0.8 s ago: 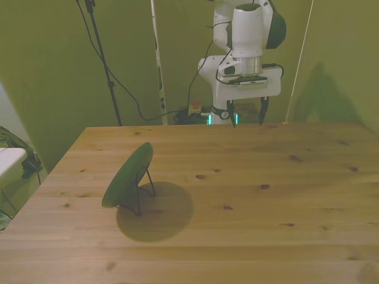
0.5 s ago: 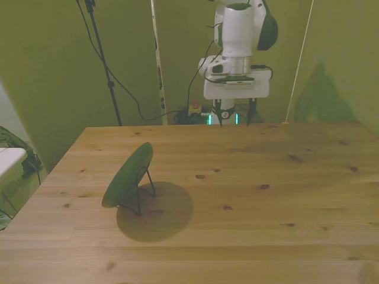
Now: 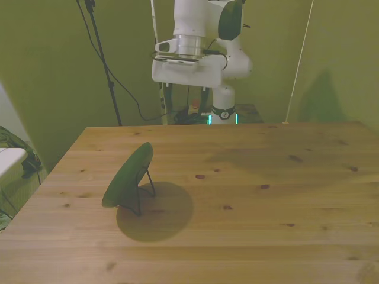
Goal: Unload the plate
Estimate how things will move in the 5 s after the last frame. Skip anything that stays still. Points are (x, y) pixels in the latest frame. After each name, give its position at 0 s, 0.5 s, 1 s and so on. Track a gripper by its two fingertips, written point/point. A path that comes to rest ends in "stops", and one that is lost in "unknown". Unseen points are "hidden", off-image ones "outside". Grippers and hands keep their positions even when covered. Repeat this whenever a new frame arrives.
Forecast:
gripper: (172, 114)/(197, 117) (124, 117)/(149, 124) (115, 116)/(141, 122) (115, 129)/(144, 126) (114, 148)/(141, 142) (127, 158)/(156, 150) (138, 155)/(167, 145) (136, 155)/(162, 146) (137, 157)/(152, 153) (141, 155)/(146, 154) (139, 147)/(139, 147)

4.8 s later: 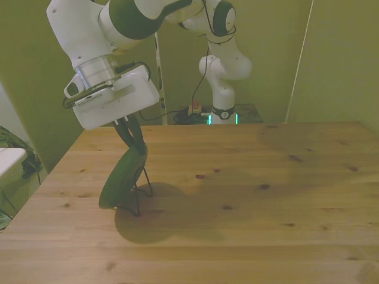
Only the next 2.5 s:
green plate: (123, 176) (145, 171) (167, 165) (189, 160) (193, 204) (197, 247)
gripper: (141, 153)/(141, 153) (136, 130)/(136, 130) (167, 83)/(167, 83) (217, 133)/(217, 133) (241, 210)/(241, 210) (241, 232)/(241, 232)

